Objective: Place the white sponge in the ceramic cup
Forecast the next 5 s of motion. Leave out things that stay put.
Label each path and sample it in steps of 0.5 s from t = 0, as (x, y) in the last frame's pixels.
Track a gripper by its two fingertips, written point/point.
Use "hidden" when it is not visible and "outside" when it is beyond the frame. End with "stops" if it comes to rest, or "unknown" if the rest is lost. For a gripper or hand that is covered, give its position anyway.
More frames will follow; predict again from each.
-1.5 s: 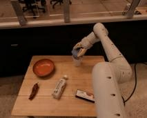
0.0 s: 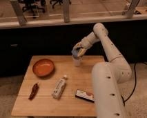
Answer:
robot's right gripper: (75, 54)/(74, 54) (75, 54)/(74, 54) (75, 54)/(74, 54) (75, 55)/(74, 54) (75, 55)/(75, 54) (75, 55)/(75, 54) (76, 59)/(71, 51) (76, 60)/(69, 49) (76, 61)/(70, 49) (77, 61)/(70, 49) (77, 61)/(71, 49)

